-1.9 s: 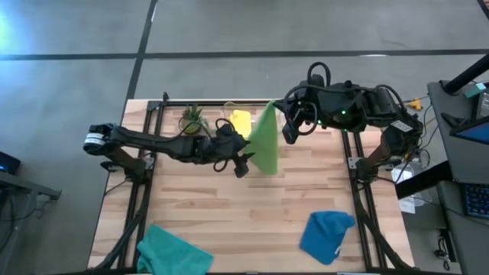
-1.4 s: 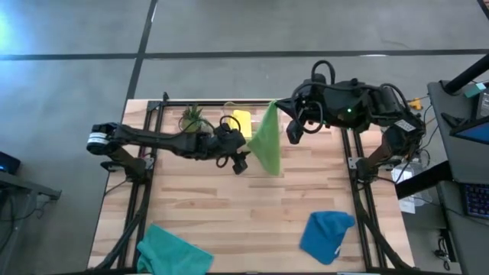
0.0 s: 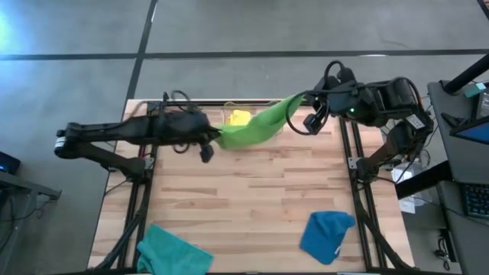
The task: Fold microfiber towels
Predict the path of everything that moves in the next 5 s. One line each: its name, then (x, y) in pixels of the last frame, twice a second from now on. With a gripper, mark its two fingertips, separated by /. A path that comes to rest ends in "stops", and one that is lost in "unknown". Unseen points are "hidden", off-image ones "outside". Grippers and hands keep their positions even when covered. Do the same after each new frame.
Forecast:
green microfiber towel: (258, 128) (260, 141) (263, 154) (265, 166) (279, 157) (278, 158) (276, 158) stops
robot's left gripper: (223, 132)/(223, 132) (223, 145)/(223, 145) (238, 180)/(238, 180) (245, 183)/(245, 186) (250, 178)/(252, 182) (262, 178)/(263, 182) (260, 174)/(262, 178) (259, 170)/(261, 173) (259, 169)/(262, 173) (261, 172)/(262, 174) (248, 173)/(248, 173)
robot's right gripper: (305, 96)/(305, 96) (300, 99)/(300, 99) (291, 118)/(291, 118) (289, 127)/(289, 127) (290, 127)/(290, 127) (288, 126)/(288, 126) (290, 125)/(290, 125) (289, 125)/(289, 125) (289, 124)/(289, 124) (290, 124)/(290, 124) (295, 122)/(295, 122)

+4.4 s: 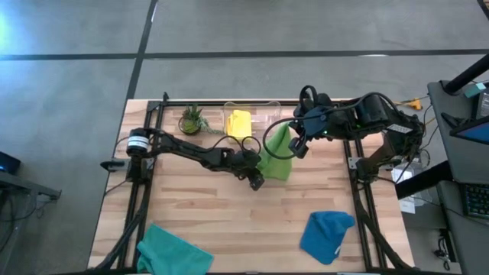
green microfiber towel: (276, 157) (274, 157) (266, 156) (257, 154) (254, 194) (251, 234) (251, 208) (251, 201) (250, 200) (250, 198) (252, 193)
robot's left gripper: (260, 172)/(263, 175) (253, 174)/(253, 174) (221, 162)/(221, 162) (197, 149)/(197, 149) (195, 200)/(195, 200) (195, 200)/(195, 200) (206, 182)/(206, 182) (211, 164)/(211, 164) (219, 167)/(219, 167) (208, 164)/(208, 164) (208, 156)/(209, 157)
robot's right gripper: (290, 124)/(290, 124) (293, 123)/(293, 123) (301, 112)/(301, 112) (311, 124)/(311, 124) (312, 196)/(312, 196) (313, 205)/(313, 205) (303, 184)/(303, 184) (300, 173)/(300, 173) (294, 166)/(294, 166) (299, 165)/(299, 165) (300, 158)/(300, 158)

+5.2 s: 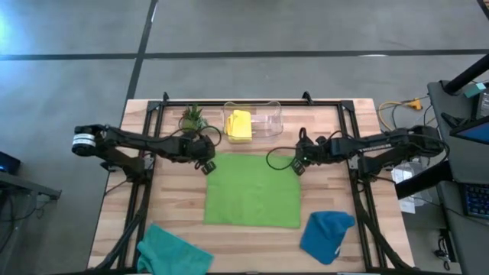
robot's left gripper: (206, 149)/(209, 153) (205, 153)/(211, 158) (208, 189)/(209, 195) (205, 219)/(204, 224) (207, 219)/(206, 225) (210, 220)/(208, 226) (208, 223)/(208, 224) (207, 224)/(207, 224) (206, 223)/(206, 223) (206, 223)/(206, 223) (209, 206)/(209, 206)
robot's right gripper: (299, 156)/(300, 155) (291, 148)/(294, 144) (296, 189)/(295, 185) (295, 219)/(294, 214) (291, 227)/(291, 221) (295, 223)/(295, 216) (297, 226)/(296, 220) (297, 231)/(296, 225) (300, 228)/(300, 228) (303, 225)/(303, 225) (301, 205)/(301, 205)

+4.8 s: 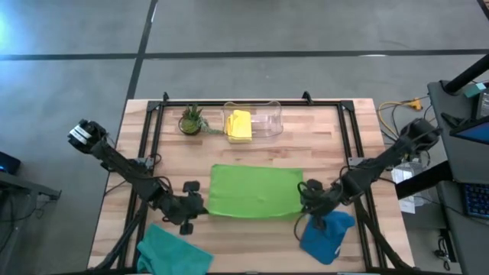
green microfiber towel: (256, 192) (256, 190) (256, 188) (258, 185) stops
robot's left gripper: (208, 212)/(208, 212) (211, 195)/(211, 195) (214, 186)/(214, 186) (215, 176)/(215, 176) (215, 172)/(215, 172) (215, 166)/(215, 166) (213, 158)/(215, 163) (216, 163)/(218, 167) (200, 148)/(201, 150) (204, 171)/(206, 172) (206, 182)/(210, 182)
robot's right gripper: (301, 212)/(301, 212) (300, 200)/(300, 200) (300, 192)/(300, 192) (298, 179)/(298, 179) (302, 174)/(302, 174) (302, 172)/(302, 172) (300, 163)/(302, 160) (297, 165)/(299, 162) (296, 159)/(296, 157) (287, 172)/(287, 170) (278, 176)/(279, 173)

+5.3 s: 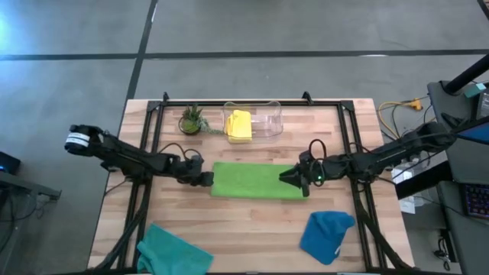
green microfiber towel: (258, 181) (258, 181) (255, 181) (253, 180) (251, 180) (251, 181) (252, 181) (252, 183) (255, 183) (265, 184) (268, 185)
robot's left gripper: (209, 184)/(213, 184) (210, 184)/(214, 184) (213, 184)/(215, 184) (210, 182)/(210, 182) (210, 181)/(210, 181) (210, 181)/(210, 181) (213, 179)/(213, 179) (217, 177)/(217, 177) (226, 174)/(226, 174) (246, 179)/(246, 179) (263, 180)/(263, 180)
robot's right gripper: (279, 178)/(279, 175) (279, 178)/(280, 175) (279, 178)/(280, 175) (277, 184)/(277, 181) (252, 196)/(253, 192) (247, 198)/(248, 197) (247, 197)/(247, 197) (245, 195)/(245, 193) (254, 186)/(255, 184) (286, 180)/(287, 179) (294, 179)/(294, 177)

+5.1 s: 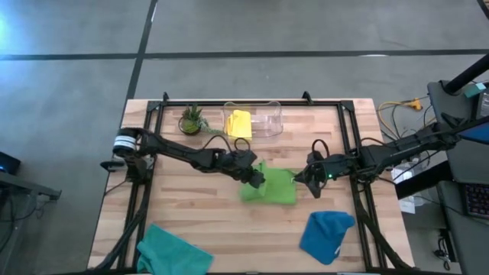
robot's left gripper: (265, 181)/(265, 181) (272, 182)/(272, 182) (277, 183)/(277, 183) (280, 184)/(280, 184) (277, 178)/(282, 180) (252, 180)/(253, 187) (245, 187)/(241, 194) (244, 177)/(245, 184) (247, 185)/(248, 186) (248, 187)/(249, 187) (243, 184)/(247, 185)
robot's right gripper: (294, 179)/(294, 177) (295, 179)/(295, 177) (295, 179)/(296, 177) (296, 179)/(296, 177) (296, 179)/(296, 178) (292, 188)/(292, 186) (288, 210)/(286, 199) (275, 199)/(276, 192) (282, 189)/(282, 189) stops

